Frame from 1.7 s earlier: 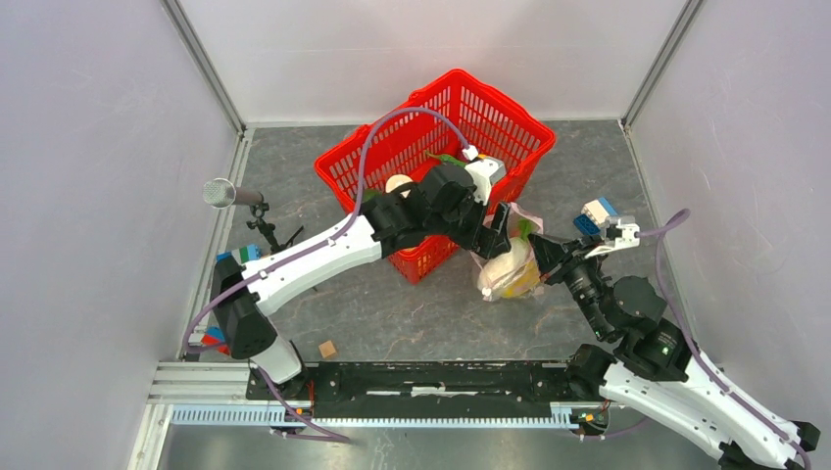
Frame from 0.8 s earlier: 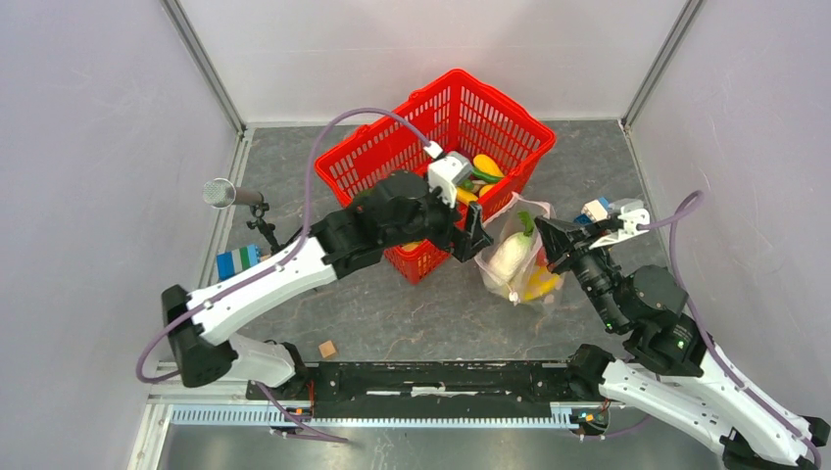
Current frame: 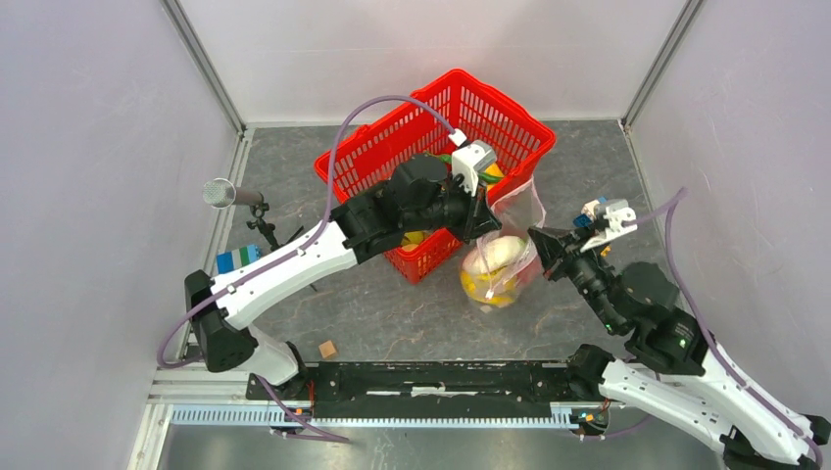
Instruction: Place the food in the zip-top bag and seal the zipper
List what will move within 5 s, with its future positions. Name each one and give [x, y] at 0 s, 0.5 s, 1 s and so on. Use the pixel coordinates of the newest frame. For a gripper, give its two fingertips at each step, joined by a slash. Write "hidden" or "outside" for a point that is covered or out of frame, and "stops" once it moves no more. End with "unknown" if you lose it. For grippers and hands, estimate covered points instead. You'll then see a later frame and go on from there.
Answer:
clear zip-top bag: [503, 249] [509, 248] [517, 247] [538, 259] [546, 266] [544, 267] [544, 267] [544, 267] [541, 267] stops
white radish with green leaves: [499, 253] [507, 249] [516, 244] [536, 257] [542, 267] [539, 267] [538, 267] [537, 268] [535, 269] stops
yellow banana bunch: [490, 284] [498, 280] [506, 275] [538, 293] [557, 305] [556, 305] [556, 305] [556, 305] [554, 304] [552, 303] [548, 302]
yellow-orange mango: hidden hidden hidden hidden hidden hidden hidden hidden [444, 193] [462, 207] [492, 231]
robot's left gripper: [501, 225]/[501, 225] [504, 224]/[504, 224] [508, 226]/[509, 227] [464, 187]/[494, 209] [424, 164]/[454, 175] [444, 191]/[467, 201] [446, 218]/[469, 229] [446, 221]/[464, 228] [439, 181]/[460, 190] [443, 184]/[461, 198] [496, 219]/[511, 239]
robot's right gripper: [533, 225]/[533, 225] [554, 228]/[554, 228] [549, 231]/[549, 231] [571, 229]/[571, 229] [567, 232]/[567, 232] [562, 233]/[562, 233] [562, 233]/[562, 233] [561, 234]/[561, 234] [556, 233]/[556, 233] [545, 233]/[545, 233] [539, 232]/[539, 232]

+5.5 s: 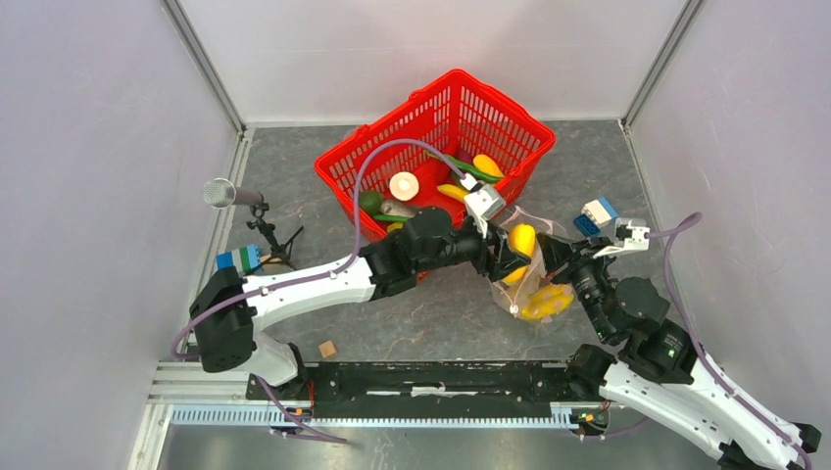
yellow-orange mango: [518, 253] [517, 259] [515, 264] [514, 269] [514, 269] [514, 269] [513, 269] [510, 269] [507, 270] stops
yellow-pink peach: hidden hidden hidden hidden hidden hidden hidden hidden [414, 212] [456, 220] [497, 239]
robot's left gripper: [513, 238]/[529, 258] [509, 227]/[532, 258] [454, 189]/[485, 218] [396, 179]/[430, 191] [402, 221]/[432, 234] [399, 237]/[428, 251] [401, 251]/[424, 262] [401, 244]/[424, 256] [400, 200]/[426, 214] [448, 206]/[467, 224] [497, 232]/[515, 253]

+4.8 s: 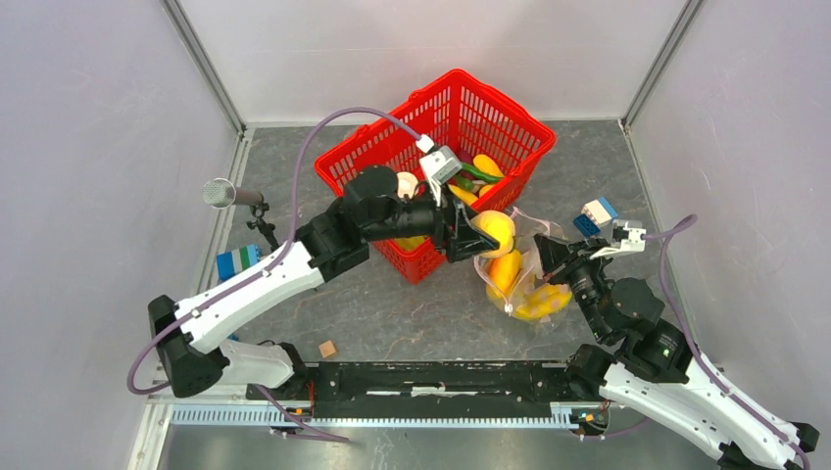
clear zip-top bag: [525, 267] [529, 267] [523, 266] [527, 268] [543, 269] [547, 271] [538, 272] [531, 273] stops
yellow-orange mango: [504, 273] [505, 274] [502, 273] [504, 272] [517, 272] [521, 272] [515, 275] [510, 277] stops
yellow-pink peach: [492, 232] [506, 248] [516, 240] [533, 249] [553, 257] [560, 261] [553, 262] [547, 262] stops
robot's left gripper: [483, 220]/[498, 243] [490, 236]/[513, 254] [506, 232]/[530, 248] [521, 238]/[546, 261] [528, 243]/[544, 272] [466, 207]/[496, 236] [403, 186]/[438, 201] [385, 178]/[420, 187] [365, 184]/[397, 196] [351, 186]/[382, 197] [352, 195]/[377, 204]
robot's right gripper: [538, 233]/[538, 233] [536, 233]/[536, 233] [535, 233]/[535, 233] [553, 232]/[553, 232] [589, 238]/[589, 238] [582, 235]/[582, 235] [560, 233]/[560, 233] stops

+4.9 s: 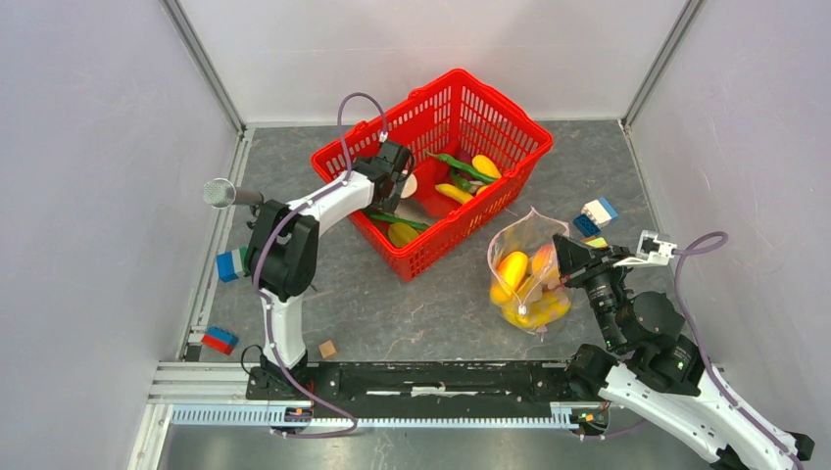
clear zip-top bag: [530, 273] [527, 273] [520, 273] [511, 274] [509, 274] [508, 274] [508, 274] [510, 273] [509, 270] [518, 269] [523, 270]
yellow banana bunch: [536, 310] [535, 309] [534, 309] [531, 309] [530, 309] [528, 309] [528, 309] [526, 306] stops
yellow-orange mango: [509, 277] [506, 277] [500, 277] [492, 279] [491, 282] [490, 282] [490, 282] [491, 282] [488, 275] [497, 271] [500, 269]
yellow-pink peach: [545, 262] [543, 262] [534, 264] [524, 265] [522, 266] [521, 266] [521, 266] [522, 267] [522, 265] [533, 261] [537, 263]
dark green avocado: hidden hidden hidden [407, 187] [409, 187] [424, 205] [459, 239] [491, 240] [501, 250] [501, 272] [504, 271]
robot's left gripper: [349, 195]/[378, 205] [355, 198]/[380, 206] [376, 183]/[402, 191] [395, 190]/[419, 197] [399, 186]/[421, 194] [416, 200]/[430, 213] [456, 237]/[463, 258] [481, 238]/[496, 258] [499, 238]/[521, 257] [488, 225]/[513, 254] [411, 180]/[445, 198]
robot's right gripper: [556, 234]/[556, 234] [556, 234]/[556, 234] [541, 233]/[541, 233] [522, 234]/[522, 234] [515, 234]/[515, 234] [513, 234]/[513, 234] [512, 233]/[512, 233] [517, 233]/[517, 233] [524, 231]/[524, 231] [550, 231]/[550, 231] [563, 236]/[563, 236]

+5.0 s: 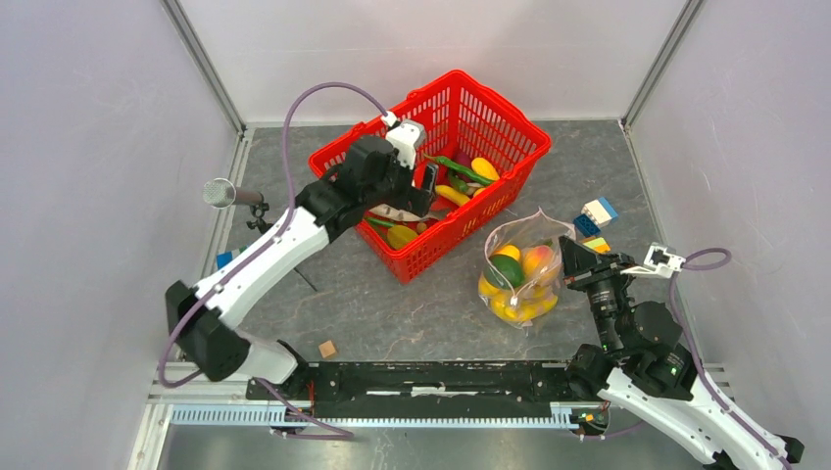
robot's left gripper: [401, 181]/[435, 196] [393, 212]/[422, 228] [386, 232]/[414, 249] [390, 237]/[415, 252] [394, 237]/[411, 247] [389, 227]/[419, 238] [391, 233]/[417, 239] [393, 219]/[411, 222] [385, 219]/[418, 226] [390, 233]/[414, 238] [391, 233]/[407, 237]

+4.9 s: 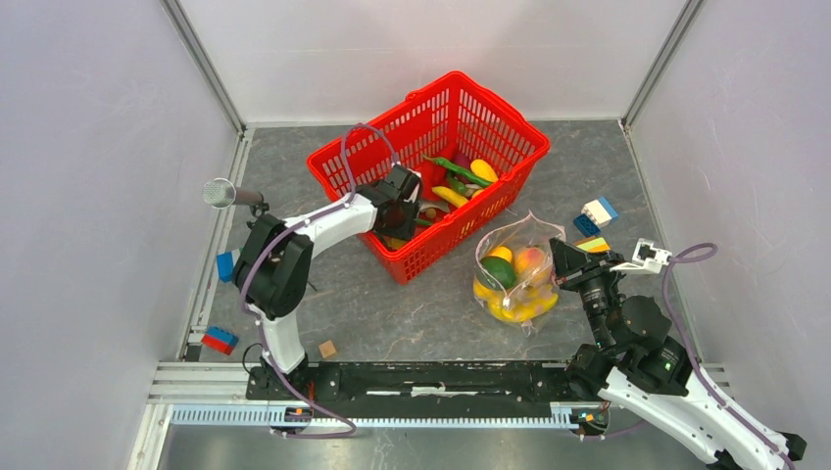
yellow-pink peach: [531, 265] [530, 265] [526, 266] [525, 267] [525, 271] [532, 276] [541, 284] stops
yellow-green starfruit: [395, 235] [403, 211] [425, 190] [485, 245] [503, 254] [514, 255] [524, 262] [529, 268] stops
robot's left gripper: [391, 234]/[408, 238] [391, 207]/[409, 211] [417, 192]/[431, 201] [483, 249]/[490, 264] [493, 251]/[503, 266] [499, 240]/[518, 264] [509, 249]/[524, 276] [478, 226]/[502, 257] [400, 167]/[436, 172] [411, 196]/[443, 202] [444, 205]/[472, 210]
robot's right gripper: [554, 238]/[554, 238] [553, 237]/[553, 237] [542, 236]/[542, 236] [534, 237]/[534, 237] [529, 237]/[529, 237] [526, 235]/[526, 235] [550, 236]/[550, 236] [549, 236]/[549, 236] stops

